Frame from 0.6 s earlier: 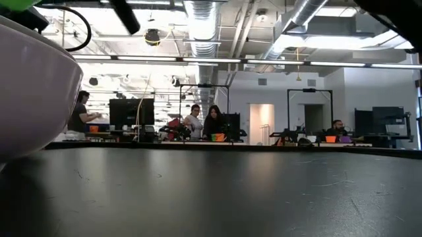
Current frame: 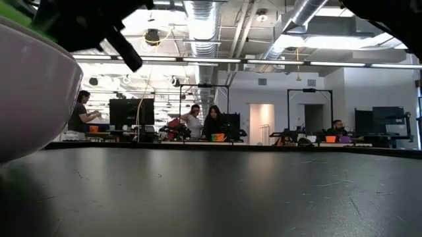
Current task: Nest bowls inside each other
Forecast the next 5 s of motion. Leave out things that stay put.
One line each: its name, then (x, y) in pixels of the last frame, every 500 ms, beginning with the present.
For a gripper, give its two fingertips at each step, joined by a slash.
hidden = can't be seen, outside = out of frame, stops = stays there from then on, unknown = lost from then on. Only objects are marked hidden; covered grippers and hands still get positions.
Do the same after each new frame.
right gripper: (21, 32)/(32, 51) (28, 38)/(39, 56) (34, 43)/(45, 61) outside outside outside (277, 58)/(275, 67) (301, 70)/(299, 78) (309, 73)/(307, 81) (313, 73)/(311, 81) (317, 74)/(316, 82)

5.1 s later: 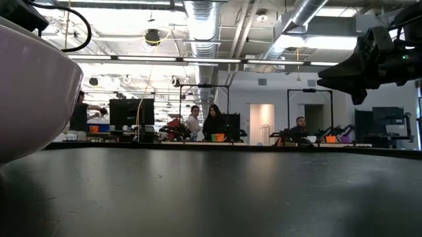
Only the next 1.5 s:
right gripper: (318, 74)/(316, 82) (319, 79)/(318, 87) (320, 84)/(319, 92) (320, 88)/(319, 95)

